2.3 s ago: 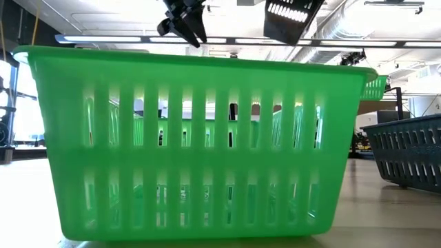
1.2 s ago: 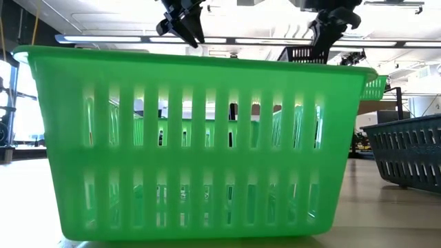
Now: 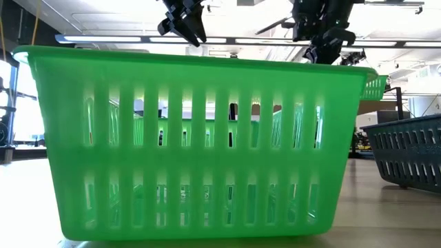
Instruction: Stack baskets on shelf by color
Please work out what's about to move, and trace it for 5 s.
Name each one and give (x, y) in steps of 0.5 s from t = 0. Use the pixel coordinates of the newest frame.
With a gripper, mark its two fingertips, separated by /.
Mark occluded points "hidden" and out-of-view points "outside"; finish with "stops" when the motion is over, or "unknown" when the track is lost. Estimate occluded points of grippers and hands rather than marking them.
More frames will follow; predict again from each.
robot's left gripper: (199, 46)/(205, 42) (199, 46)/(205, 42) (193, 47)/(198, 44) (162, 43)/(165, 41) (149, 56)/(149, 53) (127, 88)/(126, 87) (120, 102)/(117, 102) (172, 89)/(168, 90) (181, 116)/(177, 117) (185, 132)/(181, 135) (180, 145)/(178, 147)
robot's right gripper: (313, 82)/(313, 82) (314, 83)/(313, 83) (316, 71)/(314, 72) (302, 44)/(301, 46) (297, 28)/(297, 32) (297, 21)/(299, 26) stops

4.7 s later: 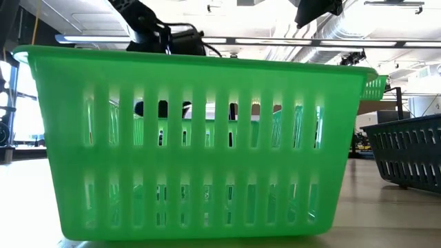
green slotted basket: hidden hidden hidden (193, 93) (203, 59) (209, 47) (212, 50) (215, 53) (236, 49) (268, 39) (300, 30)
robot's left gripper: (183, 141)/(179, 144) (179, 145)/(179, 145) (163, 128)/(163, 129) (183, 78)/(183, 78) (194, 49)/(194, 49) (194, 46)/(194, 46) (195, 46)/(194, 47) (196, 52)/(191, 56) (190, 53)/(181, 60) (183, 63)/(175, 71) (181, 71)/(175, 78)
robot's right gripper: (296, 24)/(298, 27) (295, 23)/(298, 28) (290, 15)/(296, 23) (276, 16)/(287, 27) (242, 22)/(253, 35) (225, 50)/(238, 61) (226, 58)/(227, 59) (233, 68)/(233, 68) (254, 79)/(254, 79) (279, 56)/(280, 56) (314, 40)/(314, 40)

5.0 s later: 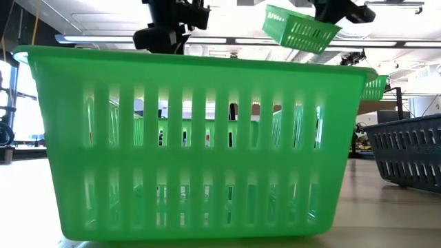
green slotted basket: (300, 30) (321, 27) (330, 32) (339, 34) (338, 47) (345, 48) (354, 61) (352, 69) (354, 71) (356, 72) (358, 74)
robot's left gripper: (181, 71)/(175, 78) (179, 76)/(173, 82) (179, 76)/(172, 82) stops
robot's right gripper: (314, 40)/(314, 40) (335, 35)/(335, 35) (343, 41)/(343, 41) (355, 38)/(355, 38) (352, 51)/(352, 51) (364, 50)/(364, 50) (371, 61)/(371, 61) (368, 67)/(368, 67) (367, 68)/(367, 68) (366, 68)/(366, 68) (363, 69)/(370, 69)

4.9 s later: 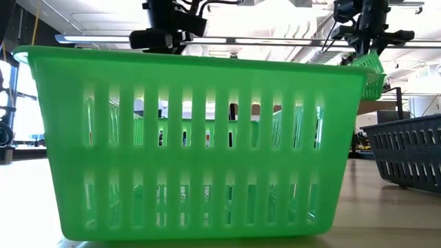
robot's right gripper: (363, 68)/(369, 69) (366, 70)/(374, 70) (374, 72)/(374, 72) (370, 72)/(370, 72) (368, 72)/(368, 72) (361, 69)/(369, 69) (367, 72)/(370, 72) (369, 72)/(369, 72) (367, 72)/(370, 72) (367, 70)/(375, 69) (359, 53)/(366, 54)

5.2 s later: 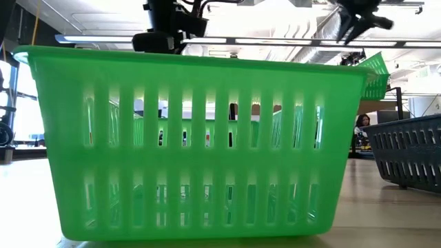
green slotted basket: (360, 75) (360, 75) (360, 75) (360, 75) (360, 75) (360, 75) (360, 76) (362, 73) (365, 69) (352, 57) (357, 60)
robot's left gripper: (177, 77)/(171, 83) (172, 85)/(169, 88) (166, 90)/(166, 94) stops
robot's right gripper: (338, 43)/(343, 46) (332, 41)/(334, 44) (342, 46)/(342, 48) (346, 57)/(346, 59) (351, 63)/(350, 64) (349, 67)/(349, 68) (346, 75)/(346, 76) (346, 76)/(346, 76) (348, 66)/(348, 66) (336, 48)/(336, 48) (342, 51)/(342, 51)

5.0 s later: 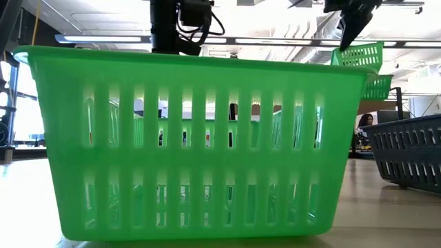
green slotted basket: (357, 60) (356, 67) (357, 75) (358, 84) (358, 88) stops
robot's left gripper: (165, 90)/(165, 94) (165, 90)/(165, 94) (165, 90)/(165, 94) (165, 90)/(165, 94) (162, 80)/(165, 81) (138, 70)/(139, 68) (105, 69)/(104, 65) (89, 84)/(86, 82) (115, 87)/(103, 89) (121, 98)/(109, 101) (115, 126)/(103, 129)
robot's right gripper: (342, 51)/(342, 51) (341, 59)/(341, 59) (345, 64)/(343, 64) (356, 60)/(355, 61) (339, 41)/(340, 44) (337, 28)/(339, 31) (334, 10)/(336, 15) (322, 4)/(324, 10) outside/(313, 6) outside/(308, 5) outside/(308, 5)

